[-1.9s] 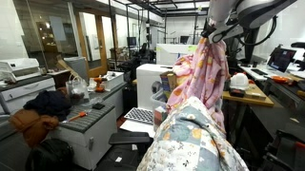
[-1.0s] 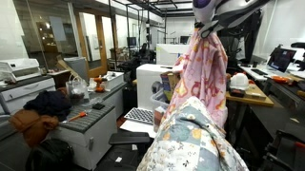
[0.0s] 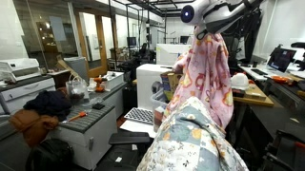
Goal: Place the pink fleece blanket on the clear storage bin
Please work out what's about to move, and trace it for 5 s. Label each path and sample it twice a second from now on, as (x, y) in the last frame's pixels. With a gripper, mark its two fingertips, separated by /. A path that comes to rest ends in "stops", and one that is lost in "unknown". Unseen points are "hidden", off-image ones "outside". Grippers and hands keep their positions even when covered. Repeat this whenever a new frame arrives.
pink fleece blanket: (204, 83) (203, 85) (201, 87) (200, 88) (203, 90) (206, 91) stops
gripper: (209, 19)/(208, 20) (206, 26)/(201, 29) (196, 34)/(185, 40) (188, 44)/(176, 48) (184, 42)/(172, 45) (181, 44)/(170, 48) (180, 61)/(172, 65) (184, 70)/(177, 74) (185, 71)/(181, 76) (188, 82)/(188, 87) (197, 92)/(200, 98)

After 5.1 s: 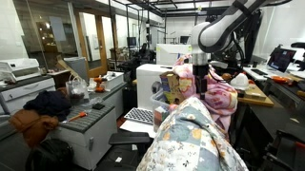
pink fleece blanket: (206, 91) (206, 91) (206, 91) (206, 91) (206, 91) (206, 91) (204, 91) (201, 91) (199, 89) (197, 84) (199, 75)
gripper: (198, 93)/(202, 99) (201, 101)/(209, 108) (203, 108)/(213, 116) (203, 109)/(213, 118) (202, 109)/(209, 116) (203, 110)/(204, 112) (196, 98)/(196, 99) (195, 78)/(195, 79) (198, 58)/(198, 59) (201, 43)/(200, 44) (209, 23)/(208, 24)

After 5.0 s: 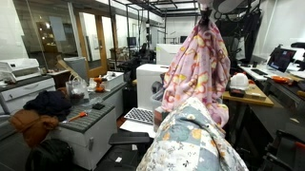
pink fleece blanket: (199, 75) (200, 70) (197, 73) (195, 78) (195, 80) (196, 81) (198, 84) (200, 87) (201, 90) stops
gripper: (209, 23)/(208, 24) (216, 12)/(215, 13) (202, 22)/(201, 23) (192, 36)/(192, 36) (193, 38)/(189, 41) (193, 36)/(183, 43) (189, 35)/(178, 39) (184, 40)/(173, 42) (179, 46)/(168, 47) (177, 54)/(165, 55) (182, 64)/(171, 64)

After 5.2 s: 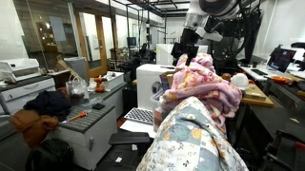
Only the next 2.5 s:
gripper: (186, 65)/(175, 65) (199, 61)/(189, 61) (207, 53)/(197, 53) (217, 50)/(210, 50) (229, 51)/(222, 50) (235, 45)/(229, 45)

